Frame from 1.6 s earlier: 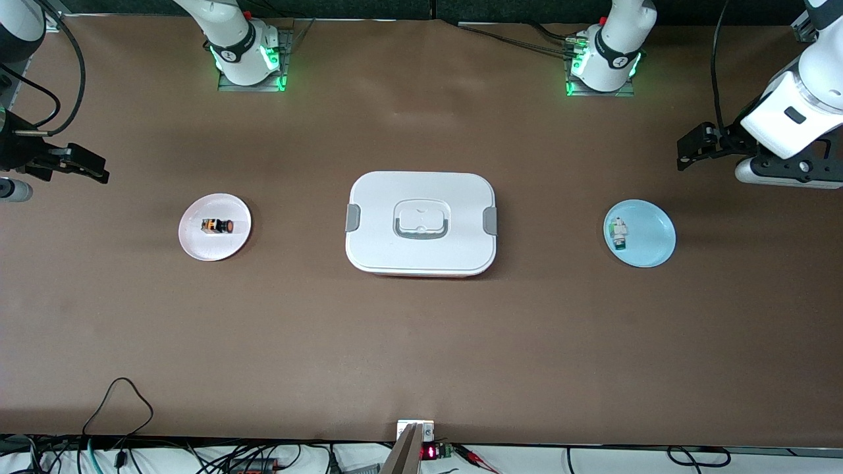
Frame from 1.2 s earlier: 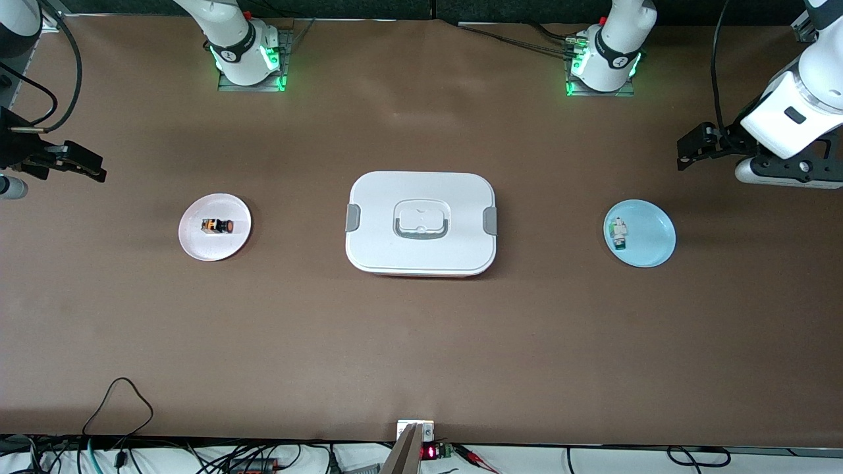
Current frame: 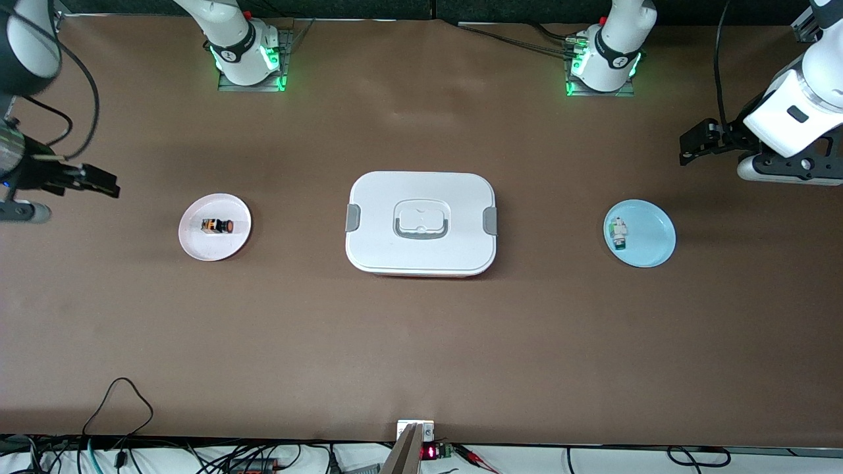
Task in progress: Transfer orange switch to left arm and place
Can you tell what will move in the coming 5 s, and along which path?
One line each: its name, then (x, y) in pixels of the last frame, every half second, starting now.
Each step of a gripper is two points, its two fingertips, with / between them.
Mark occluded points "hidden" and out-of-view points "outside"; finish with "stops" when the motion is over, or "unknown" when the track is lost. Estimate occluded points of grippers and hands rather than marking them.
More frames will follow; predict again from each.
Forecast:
orange and black switch: (217, 225) (217, 225) (217, 225) (217, 225) (217, 225) (217, 225) (217, 225) (217, 225) (217, 227) (213, 234) (206, 240)
robot's right gripper: (65, 189)/(115, 191) (105, 215)/(149, 217) (148, 219)/(187, 220) (175, 226)/(211, 226) (187, 227)/(221, 228) (194, 227)/(227, 228) (200, 225)/(233, 225) (204, 226)/(229, 225) (208, 231)/(233, 229) (201, 243)/(228, 239) (191, 245)/(223, 236)

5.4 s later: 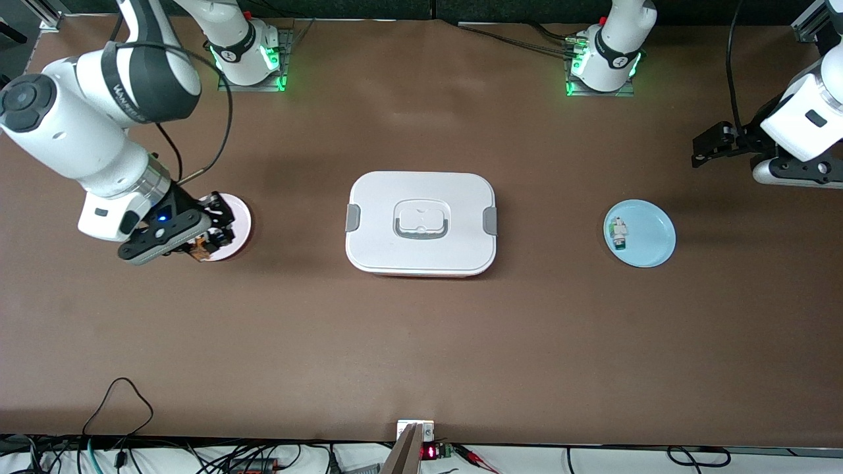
orange and black switch: (208, 246) (257, 232) (297, 220) (333, 214) (384, 202) (429, 193) (435, 195) (441, 194) (449, 190) stops
robot's left gripper: (694, 163)/(748, 166) (694, 163)/(748, 166) (693, 160)/(746, 163) (637, 136)/(676, 148) (574, 172)/(585, 181) (511, 207)/(511, 209) (491, 217)/(487, 222) (450, 210)/(452, 217) (437, 203)/(441, 211) (433, 199)/(436, 206) (463, 192)/(463, 200)
robot's right gripper: (196, 253)/(229, 236) (239, 252)/(266, 223) (297, 237)/(312, 200) (333, 241)/(342, 201) (400, 218)/(406, 177) (437, 213)/(443, 172) (439, 216)/(446, 175) (445, 215)/(452, 174) (453, 213)/(461, 172) stops

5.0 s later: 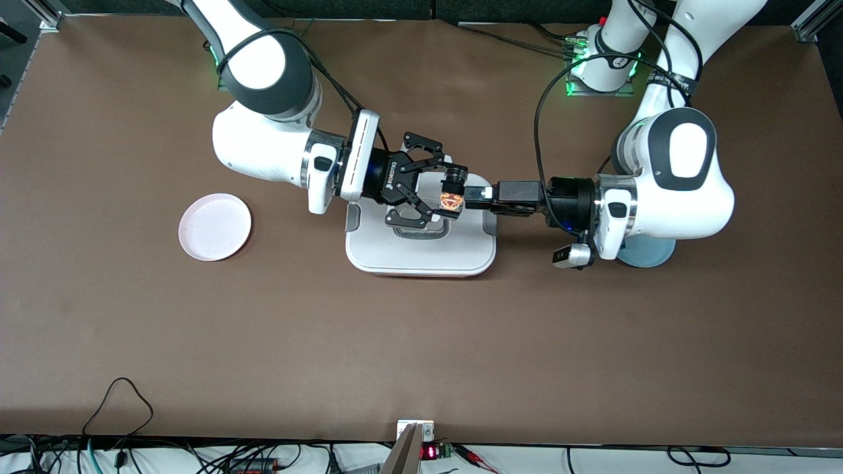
orange and black switch: (453, 192) (455, 193) (456, 194) (456, 194) (461, 196) (471, 200) (531, 205) (592, 205) (637, 225) (651, 234) (650, 234)
robot's left gripper: (464, 193)/(464, 201) (453, 190)/(455, 199) (444, 193)/(446, 197) (444, 193)/(446, 197) (445, 194)/(446, 197) (460, 199)/(466, 205) (517, 198)/(526, 207) (585, 199)/(591, 212) (634, 219)/(636, 232) (645, 228)/(646, 241) (645, 227)/(647, 239)
robot's right gripper: (457, 213)/(466, 172) (459, 213)/(467, 173) (459, 214)/(468, 173) (459, 214)/(468, 172) (450, 223)/(463, 168) (409, 252)/(427, 197) (349, 280)/(372, 231) (309, 283)/(335, 241) (299, 270)/(326, 242) (262, 244)/(296, 229) (207, 213)/(251, 203)

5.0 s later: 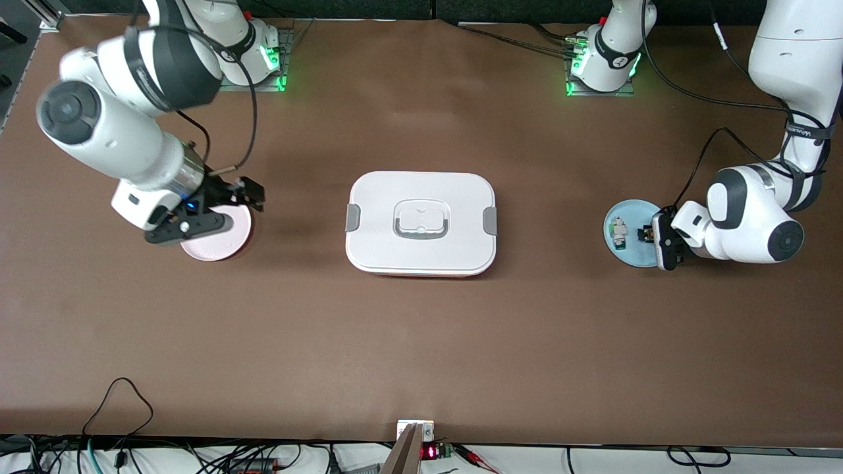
robot's left gripper: (645, 228)/(647, 240) (642, 224)/(645, 240) (653, 218)/(658, 253) (675, 220)/(688, 255) (670, 206)/(709, 227) (670, 206)/(709, 227) (670, 205)/(711, 222) (671, 205)/(713, 220) (711, 160)/(765, 164) (706, 165)/(760, 169) (713, 166)/(769, 172)
robot's right gripper: (213, 217)/(257, 207) (165, 187)/(214, 183) (76, 174)/(126, 185) (28, 170)/(80, 180) (33, 164)/(87, 170) (45, 155)/(97, 160) (51, 162)/(102, 166) (56, 165)/(106, 169) (42, 173)/(92, 178) stops

